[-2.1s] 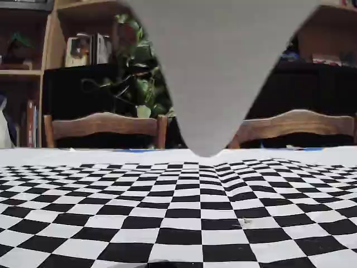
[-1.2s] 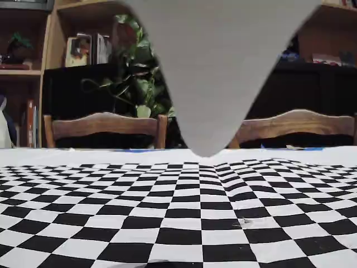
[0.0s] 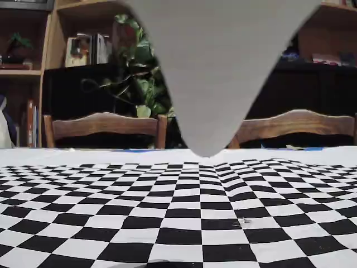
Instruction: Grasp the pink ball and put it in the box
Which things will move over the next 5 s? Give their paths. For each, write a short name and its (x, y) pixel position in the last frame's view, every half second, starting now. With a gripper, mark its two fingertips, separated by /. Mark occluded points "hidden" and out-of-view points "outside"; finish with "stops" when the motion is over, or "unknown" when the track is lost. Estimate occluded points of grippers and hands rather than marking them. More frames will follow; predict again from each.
white robot gripper: (203, 150)/(206, 155) (203, 150)/(206, 155) (203, 150)/(206, 156) (203, 150)/(206, 156) (203, 150)/(206, 156) (203, 150)/(206, 156) (203, 140)/(206, 145) (202, 88)/(205, 92) (201, 36)/(204, 39) outside outside

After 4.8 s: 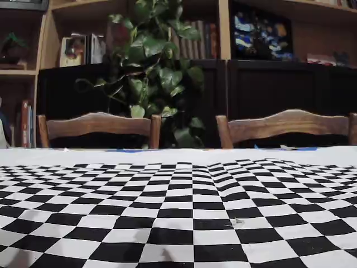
pink faceted ball: hidden hidden hidden hidden hidden (111, 170) (137, 169) (163, 169) (165, 169) stops

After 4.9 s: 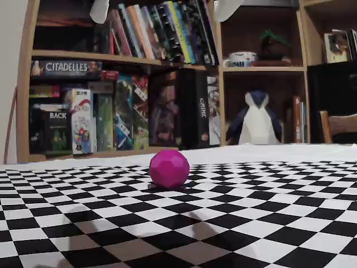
pink faceted ball: (169, 169) (160, 169) (151, 169) (150, 169) (153, 169) (157, 169) (159, 169) (160, 169) (163, 168) (167, 168) (166, 168)
white robot gripper: (98, 21)/(219, 20) (103, 37)/(218, 37) (108, 52)/(216, 54) (112, 68)/(215, 70) (116, 84)/(215, 86) (120, 100)/(214, 101) (124, 114)/(213, 115) (127, 125)/(212, 126) (130, 134)/(211, 136) (132, 143)/(211, 146) (133, 149)/(210, 151)

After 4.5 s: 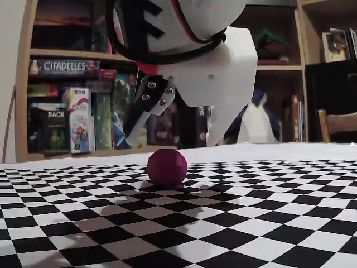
pink faceted ball: (167, 168) (166, 168) (166, 168) (166, 168) (166, 168) (167, 168) (169, 168) (172, 168) (182, 167) (187, 168) (188, 150)
white robot gripper: (132, 143)/(211, 146) (133, 149)/(210, 151) (135, 154)/(210, 156) (136, 159)/(209, 161) (138, 165)/(209, 167) (138, 168)/(209, 170) (139, 171)/(208, 173) (142, 174)/(208, 175) (157, 176)/(208, 175) (163, 177)/(209, 176) (163, 160)/(210, 159)

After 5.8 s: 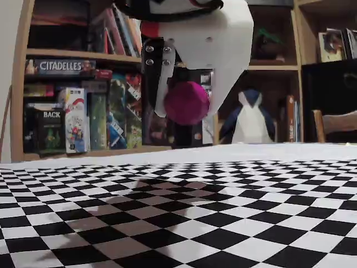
pink faceted ball: (187, 103) (187, 64) (186, 26) (186, 2) stops
white robot gripper: (161, 115)/(211, 114) (158, 79)/(214, 77) (155, 42)/(216, 40) (152, 18)/(217, 16) (151, 12)/(218, 10) (149, 7)/(218, 4) (148, 8)/(219, 6) (147, 9)/(220, 7) (146, 11)/(220, 9) (146, 13)/(221, 11) (145, 16)/(221, 14)

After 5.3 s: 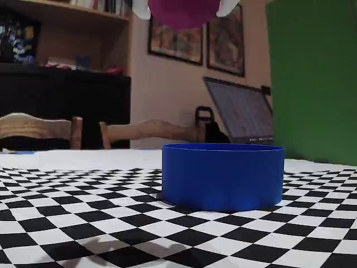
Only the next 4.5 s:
pink faceted ball: (184, 0) (185, 18) (186, 31) (186, 45) (186, 60) (186, 78) (187, 95) (187, 110) (187, 114) (187, 118)
white robot gripper: (144, 17)/(221, 15) (147, 36)/(220, 34) (150, 49)/(218, 47) (152, 62)/(216, 60) (155, 75)/(214, 74) (157, 92)/(213, 90) (159, 108)/(212, 107) (161, 122)/(211, 121) (161, 126)/(211, 125) (162, 130)/(210, 129)

